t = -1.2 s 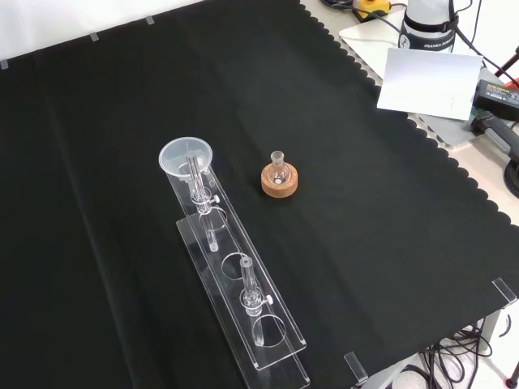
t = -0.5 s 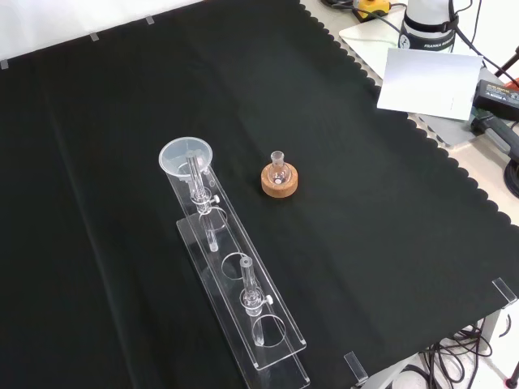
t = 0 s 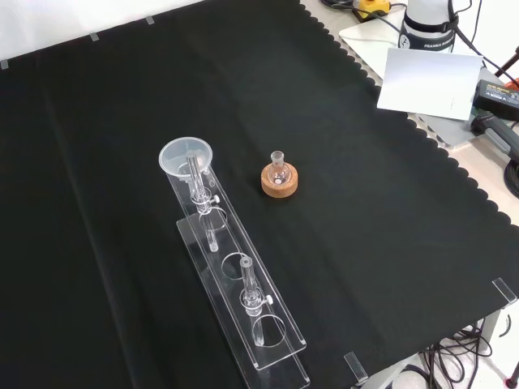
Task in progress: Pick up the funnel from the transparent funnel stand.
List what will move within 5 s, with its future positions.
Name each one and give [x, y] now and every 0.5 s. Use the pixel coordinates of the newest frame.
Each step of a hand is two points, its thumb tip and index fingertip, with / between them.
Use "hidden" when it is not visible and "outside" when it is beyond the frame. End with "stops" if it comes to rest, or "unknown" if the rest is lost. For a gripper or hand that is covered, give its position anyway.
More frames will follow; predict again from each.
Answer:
white five-fingered robot hand: outside outside outside outside [261, 142]/[183, 137] [254, 149]/[173, 142] [247, 147]/[162, 139] [242, 160]/[156, 156] [231, 169]/[146, 167] [226, 171]/[144, 170] [221, 174]/[143, 174]

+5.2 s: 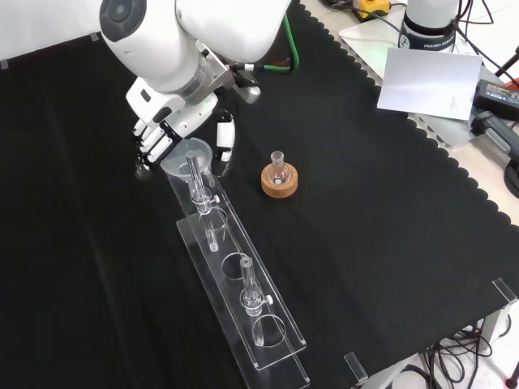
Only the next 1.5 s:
translucent plastic funnel: [187, 163] [190, 136] [194, 110] [198, 83]
white five-fingered robot hand: [219, 175]/[142, 175] [220, 151]/[146, 145] [222, 126]/[149, 114] [223, 102]/[153, 83]

